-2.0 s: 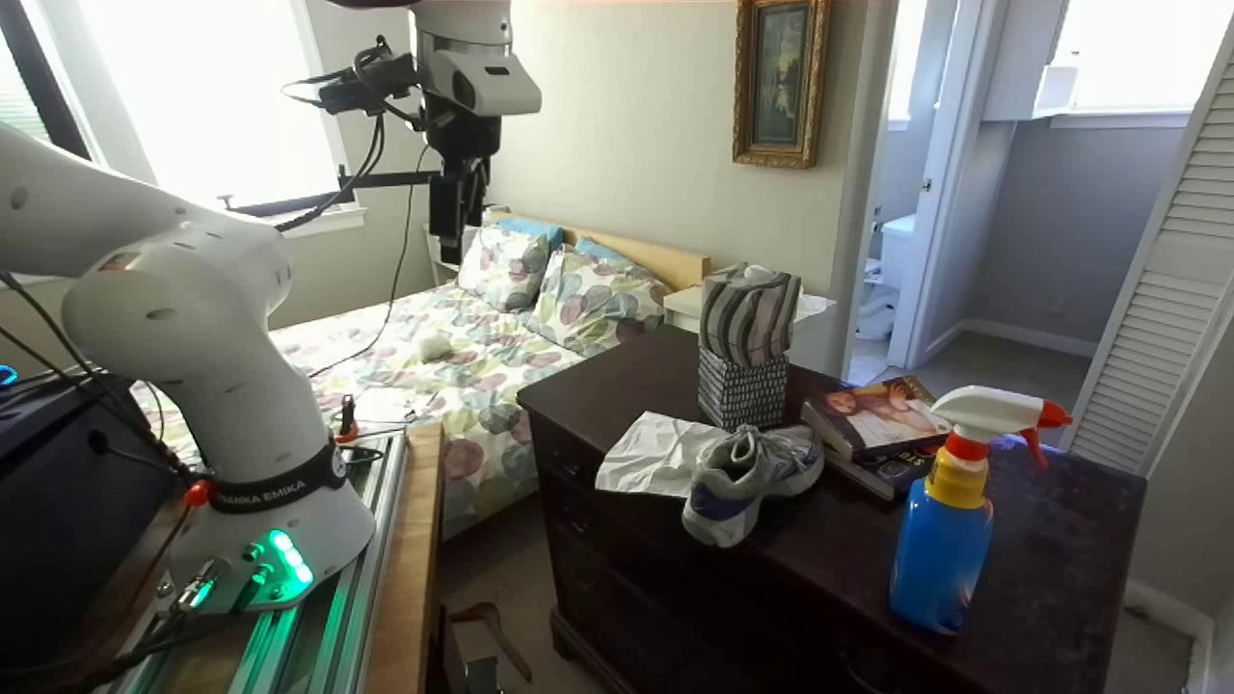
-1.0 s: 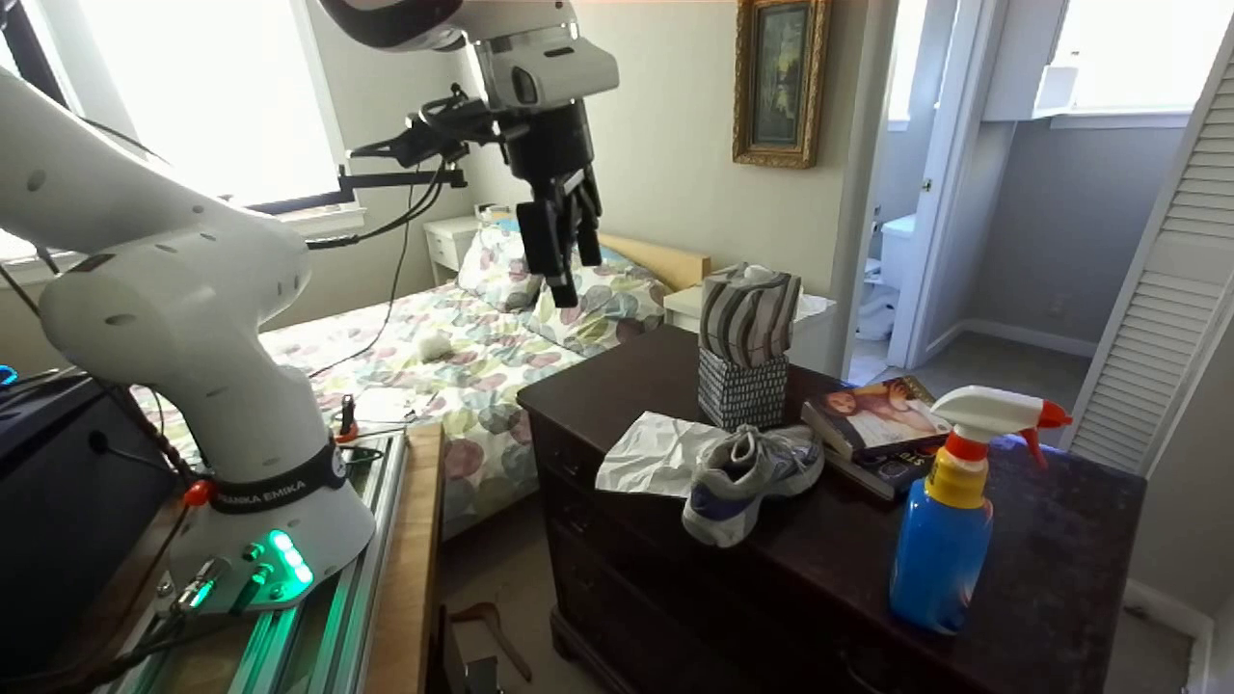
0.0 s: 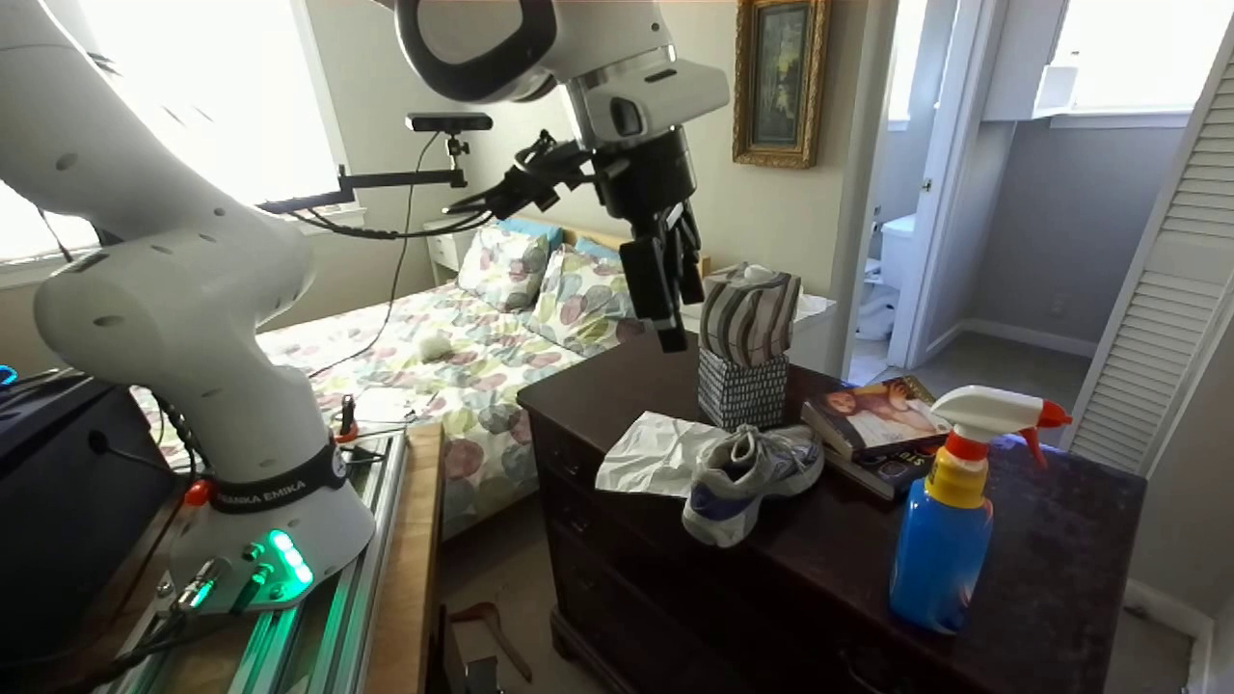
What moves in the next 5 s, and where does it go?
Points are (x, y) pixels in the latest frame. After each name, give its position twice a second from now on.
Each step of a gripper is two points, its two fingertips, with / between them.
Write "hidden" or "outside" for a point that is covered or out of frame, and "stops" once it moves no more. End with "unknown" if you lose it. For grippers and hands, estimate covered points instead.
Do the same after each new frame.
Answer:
blue spray bottle: (953, 515) (953, 515) (953, 515) (953, 515) (953, 515) (953, 515) (953, 515) (953, 515) (950, 504) (941, 489) (922, 480)
gripper: (680, 350)/(697, 307) (714, 337)/(733, 294) (792, 352)/(799, 304) (900, 363)/(881, 313) (967, 377)/(935, 328) (1008, 414)/(977, 360) (1014, 423)/(995, 368) (1003, 425)/(991, 391) (1002, 409)/(994, 397) (983, 387)/(968, 378) (950, 372)/(930, 366)

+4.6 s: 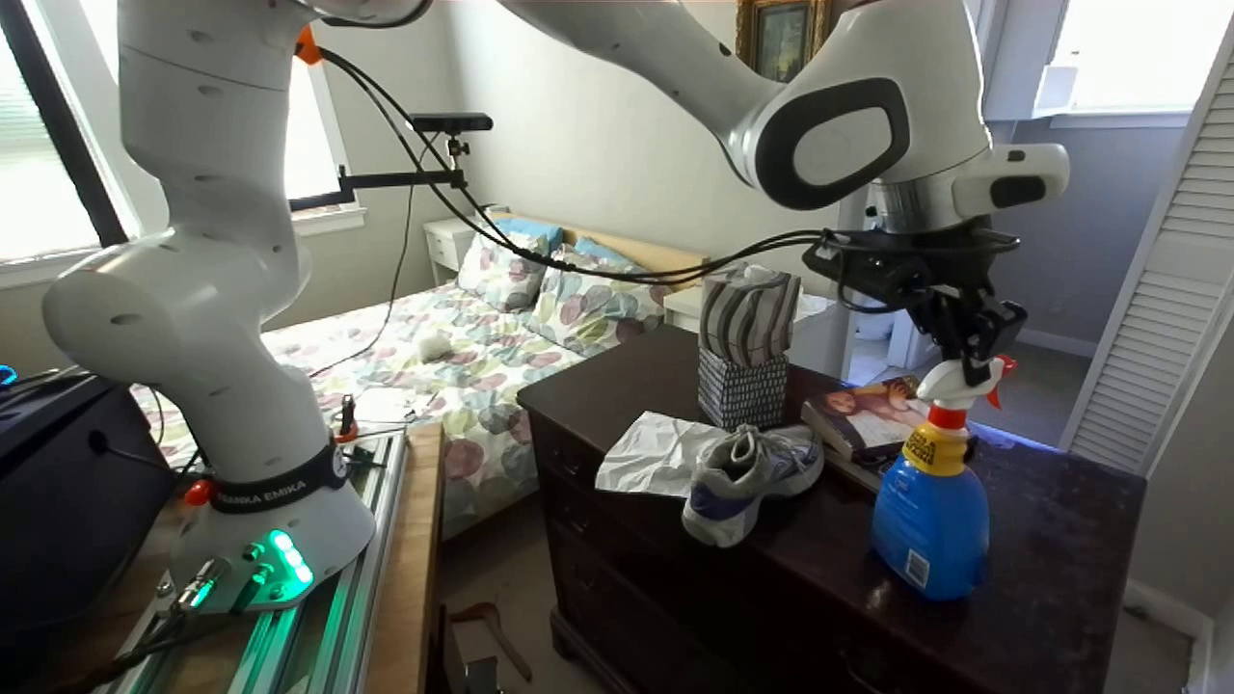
gripper: (978, 382)/(961, 374) (946, 372)/(925, 367) (944, 384)/(910, 377) (963, 393)/(887, 371) (969, 389)/(903, 356) (944, 376)/(916, 337) (964, 385)/(945, 342) (948, 390)/(963, 346) (908, 374)/(955, 337) (880, 374)/(946, 344) (890, 381)/(968, 351)

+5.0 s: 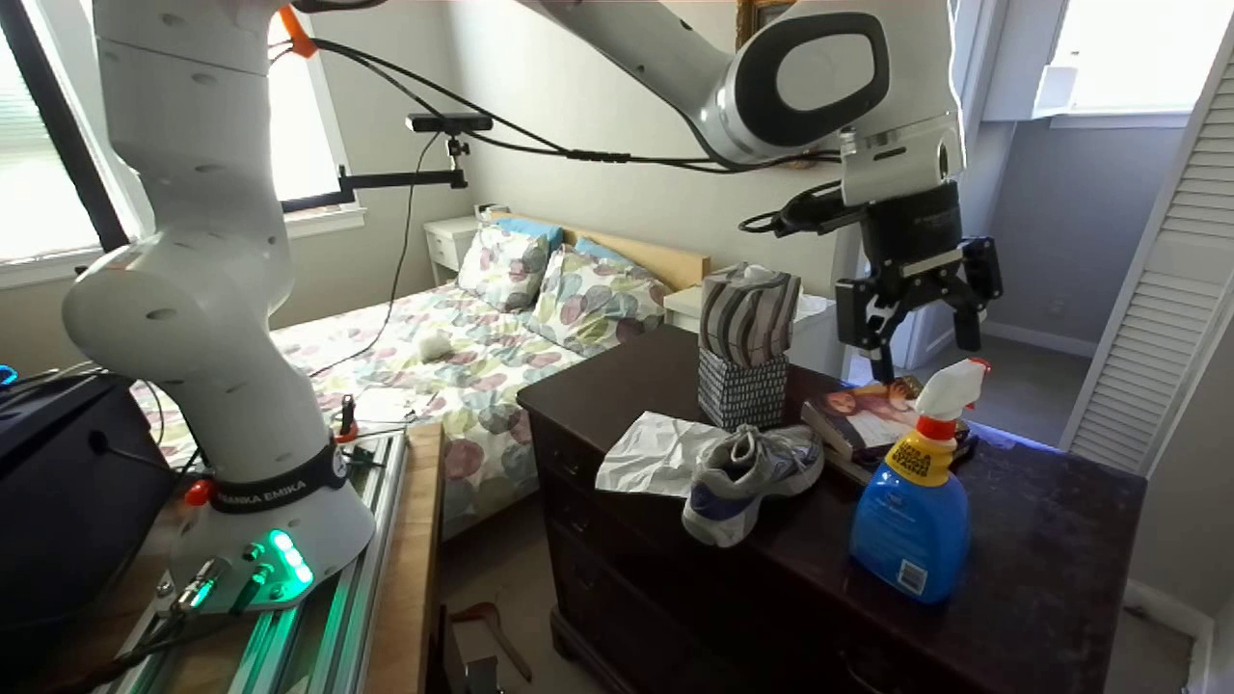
blue spray bottle: (916, 490) (916, 490) (916, 490) (916, 490) (916, 489) (916, 487) (913, 481) (907, 473) stops
gripper: (890, 381)/(968, 351) (901, 391)/(986, 361) (899, 401)/(985, 373) (903, 405)/(987, 378) (903, 411)/(988, 383) (918, 417)/(981, 396) (923, 412)/(973, 394) (926, 411)/(965, 393) (938, 419)/(962, 405) (940, 421)/(976, 397) (916, 402)/(971, 366)

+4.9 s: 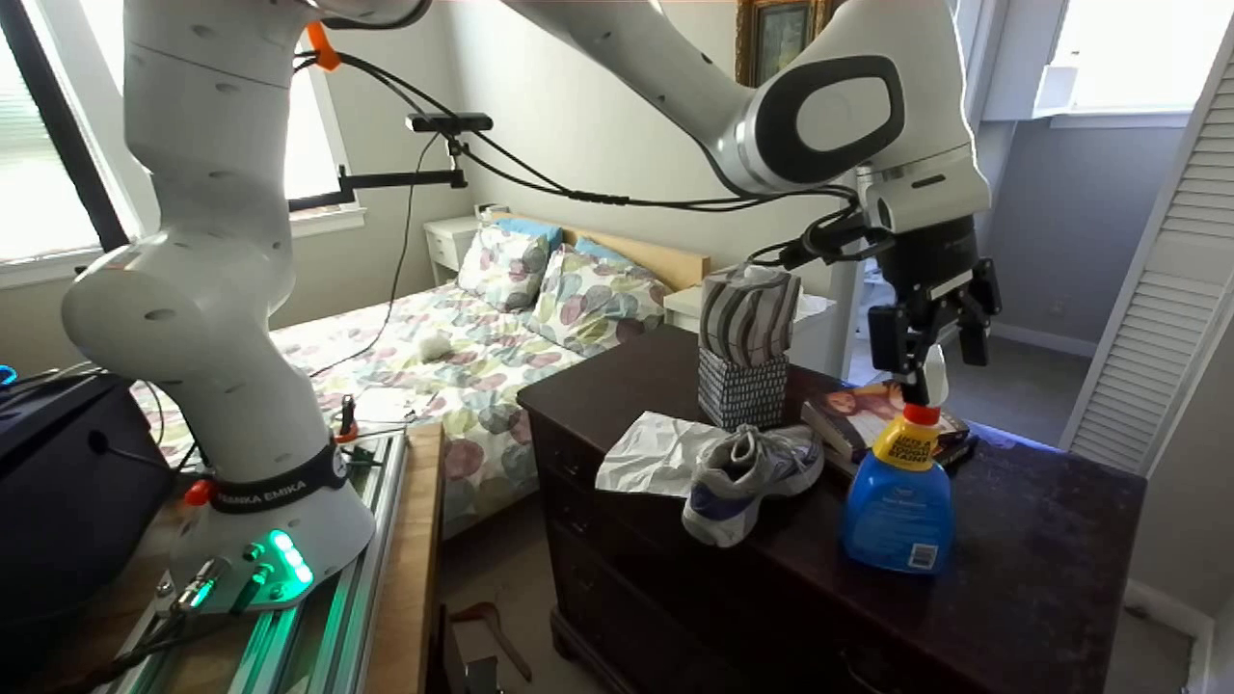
gripper: (921, 403)/(976, 366) (897, 395)/(951, 362) (913, 402)/(946, 380) (927, 400)/(946, 385) (937, 400)/(951, 385) (948, 397)/(963, 372) (955, 373)/(972, 331) (928, 343)/(926, 301) (911, 335)/(900, 294) (885, 329)/(873, 294) (834, 349)/(818, 317)

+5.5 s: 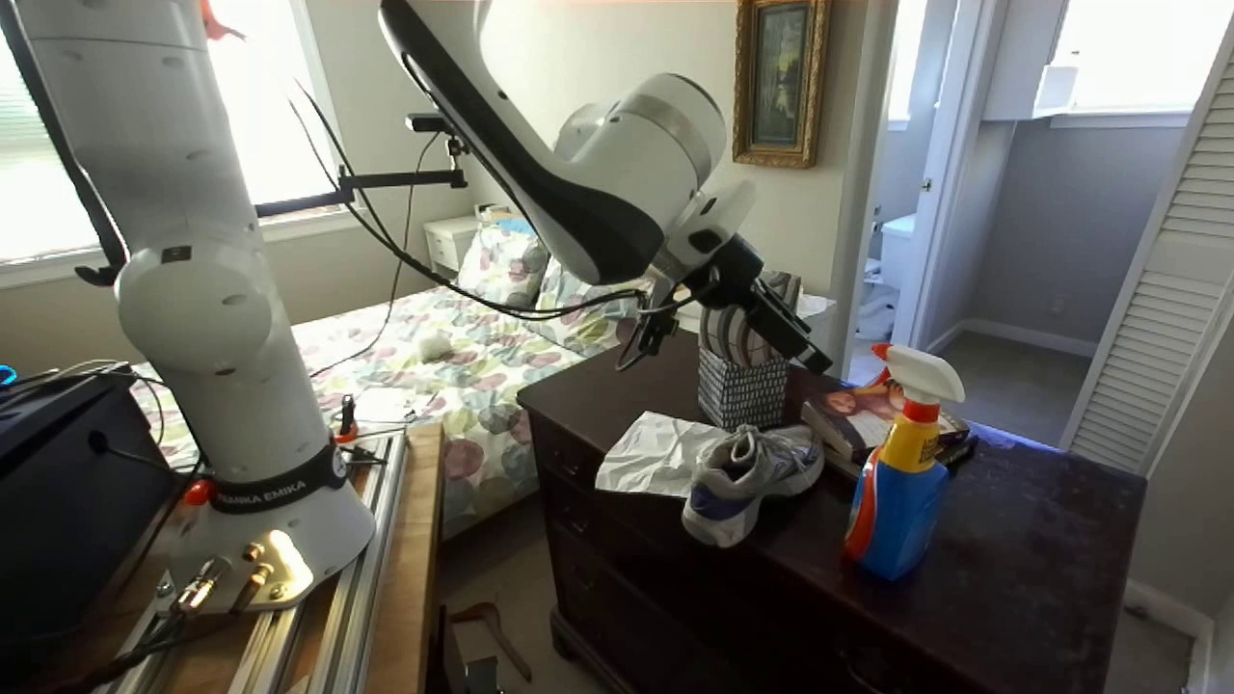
gripper: (822, 367)/(803, 337) (831, 388)/(811, 352) (842, 394)/(822, 356) (843, 381)/(820, 348) (856, 379)/(829, 349) (879, 409)/(852, 375) (894, 395)/(865, 364) (908, 413)/(877, 381) (917, 405)/(883, 375) (928, 418)/(889, 388) (935, 422)/(894, 392)

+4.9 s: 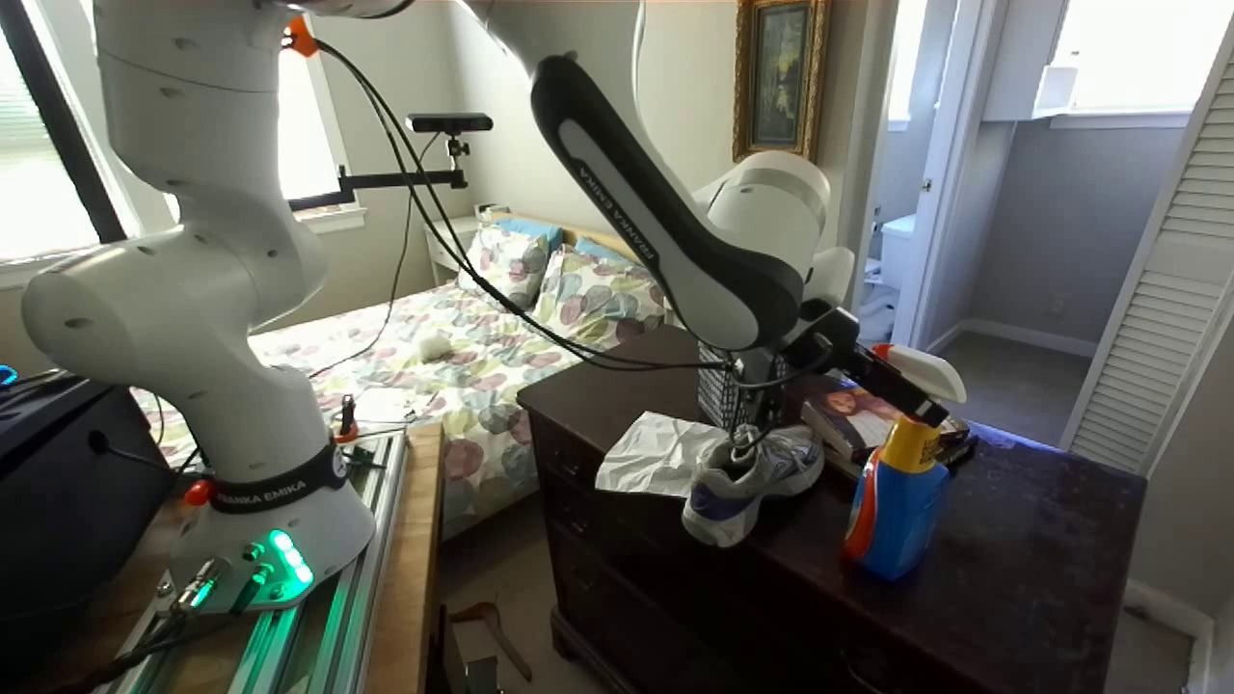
gripper: (935, 420)/(893, 391) (936, 435)/(903, 408) (942, 452)/(902, 416) (938, 431)/(896, 398) (935, 414)/(902, 392) (932, 441)/(926, 436) (913, 466)/(912, 464) (900, 461)/(898, 441) (895, 441)/(895, 408) (897, 432)/(904, 406) (912, 437)/(917, 422)

